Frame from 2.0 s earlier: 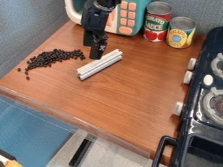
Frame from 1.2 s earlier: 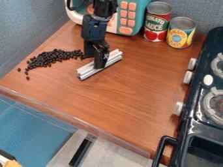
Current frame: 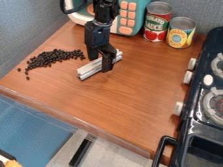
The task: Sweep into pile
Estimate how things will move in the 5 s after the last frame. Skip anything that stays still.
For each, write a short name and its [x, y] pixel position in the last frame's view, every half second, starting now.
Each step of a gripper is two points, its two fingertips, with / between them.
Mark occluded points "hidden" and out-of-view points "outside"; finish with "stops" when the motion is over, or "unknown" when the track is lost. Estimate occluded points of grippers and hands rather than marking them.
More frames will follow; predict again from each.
silver aluminum bar: [100, 64] [100, 64] [100, 64] [97, 56] [84, 51] [54, 60] [38, 63] [24, 70] [12, 77] [12, 81] [12, 81]
black robot gripper: [106, 71]/[93, 60] [102, 67]/[95, 61] [102, 67]/[95, 61] [99, 58]/[93, 51] [85, 53]/[82, 47] [52, 63]/[51, 56] [36, 66]/[37, 59] [20, 72]/[25, 65] [8, 79]/[16, 73] [7, 83]/[15, 76] [7, 84]/[15, 77]

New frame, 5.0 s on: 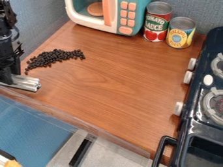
silver aluminum bar: [12, 81] [14, 81] [17, 81] [18, 81] [18, 82] [20, 81] [26, 83] [33, 83] [34, 81] [33, 78] [32, 76]
black robot gripper: [7, 84]/[15, 77] [9, 83]/[18, 76] [12, 83]/[21, 76] [13, 83]/[23, 76] [13, 84]/[23, 77] [15, 83]/[24, 76] [21, 85]/[29, 78] [29, 85]/[36, 78] [30, 82]/[38, 75] [29, 80]/[36, 73] [28, 78]/[36, 72]

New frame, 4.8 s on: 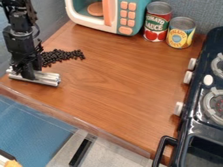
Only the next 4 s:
silver aluminum bar: [33, 77] [32, 75] [31, 73] [38, 71] [43, 68] [50, 62] [57, 56] [61, 54] [62, 53]
black beans: [53, 58] [53, 58] [53, 58] [54, 57] [56, 56] [59, 54] [62, 51] [63, 50] [64, 49]
black robot gripper: [29, 79]/[36, 72] [28, 77]/[35, 71] [28, 75]/[35, 69] [34, 73]/[41, 66] [39, 70]/[46, 64] [47, 64]/[53, 58] [54, 58]/[60, 52] [58, 56]/[63, 50] [59, 55]/[64, 49]

